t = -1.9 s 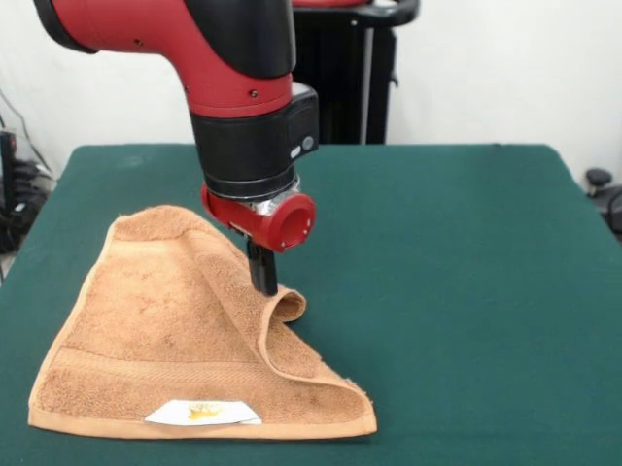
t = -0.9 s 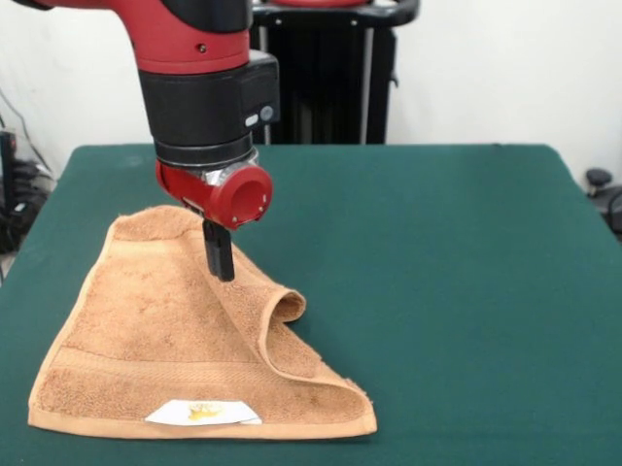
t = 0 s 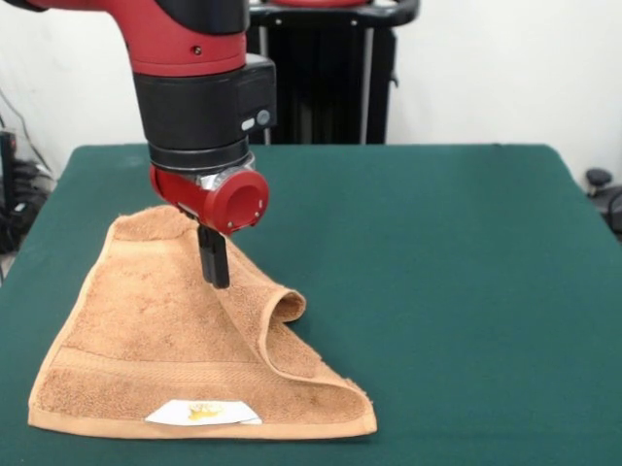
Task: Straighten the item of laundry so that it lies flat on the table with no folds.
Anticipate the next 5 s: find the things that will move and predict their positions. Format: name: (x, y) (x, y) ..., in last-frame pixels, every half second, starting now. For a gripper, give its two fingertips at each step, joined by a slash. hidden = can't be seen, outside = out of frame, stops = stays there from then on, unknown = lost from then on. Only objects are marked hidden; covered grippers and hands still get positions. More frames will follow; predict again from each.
gripper: (217, 286)/(217, 286) (226, 292)/(226, 292) (220, 305)/(220, 305) (202, 326)/(202, 326) (246, 331)/(246, 331) (312, 327)/(312, 327) (318, 325)/(318, 325) (301, 305)/(301, 305) (280, 261)/(280, 261) (272, 254)/(272, 254) (269, 255)/(269, 255)

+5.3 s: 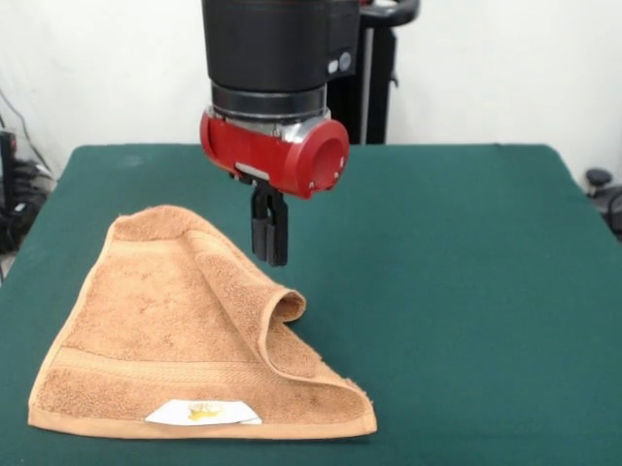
gripper: (272, 265)/(272, 265) (279, 289)/(279, 289) (283, 313)/(283, 313) (290, 324)/(290, 324) (295, 321)/(295, 321) (317, 324)/(287, 306) (320, 319)/(289, 301) (320, 307)/(289, 290) (316, 283)/(283, 266) (303, 283)/(271, 266) (301, 292)/(270, 275)

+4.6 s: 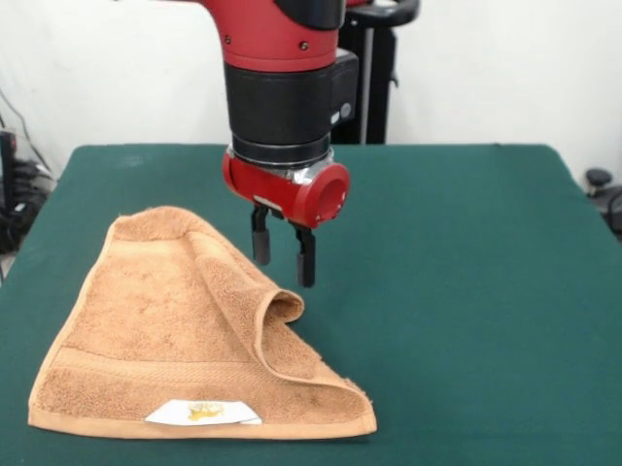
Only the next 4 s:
gripper: (301, 286)/(270, 269) (301, 293)/(270, 276) (294, 298)/(264, 281) (270, 304)/(242, 286) (265, 309)/(239, 291) (268, 310)/(242, 291) (272, 308)/(244, 290) (278, 307)/(251, 289) (280, 312)/(252, 293)

